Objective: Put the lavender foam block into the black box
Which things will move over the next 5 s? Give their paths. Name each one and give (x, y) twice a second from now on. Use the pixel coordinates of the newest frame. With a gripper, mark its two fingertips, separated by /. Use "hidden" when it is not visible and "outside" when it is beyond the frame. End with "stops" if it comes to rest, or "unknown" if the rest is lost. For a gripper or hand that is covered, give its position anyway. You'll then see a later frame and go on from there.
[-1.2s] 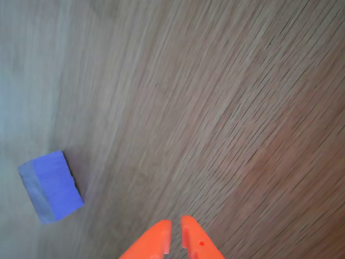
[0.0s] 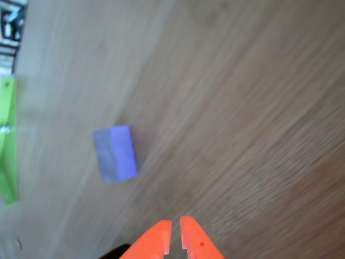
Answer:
lavender foam block: (115, 154) (142, 165) (131, 166) (127, 156) (134, 141) (138, 131) (132, 138) (128, 148) (132, 174) (142, 191) (154, 207)
orange gripper: (169, 221)/(184, 217) (168, 223)/(183, 219) (162, 220)/(184, 217) (142, 219)/(184, 217) (115, 220)/(185, 219) (91, 220)/(185, 219) (80, 221)/(185, 218) (71, 221)/(185, 217) (71, 222)/(185, 217) (86, 220)/(185, 217) (105, 217)/(185, 217)

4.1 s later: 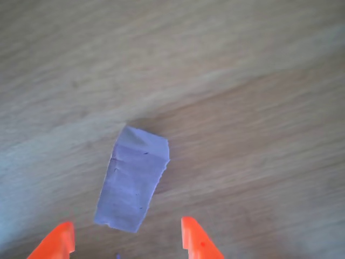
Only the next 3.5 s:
lavender foam block: (133, 179) (144, 195) (156, 211) (168, 227) (167, 227) (167, 227) (148, 209) (115, 180)
orange gripper: (71, 222)/(184, 217) (90, 219)/(185, 217) (109, 217)/(185, 217) (128, 214)/(185, 217) (128, 213)/(185, 217) (128, 213)/(185, 217) (141, 215)/(185, 217) (163, 219)/(184, 216)

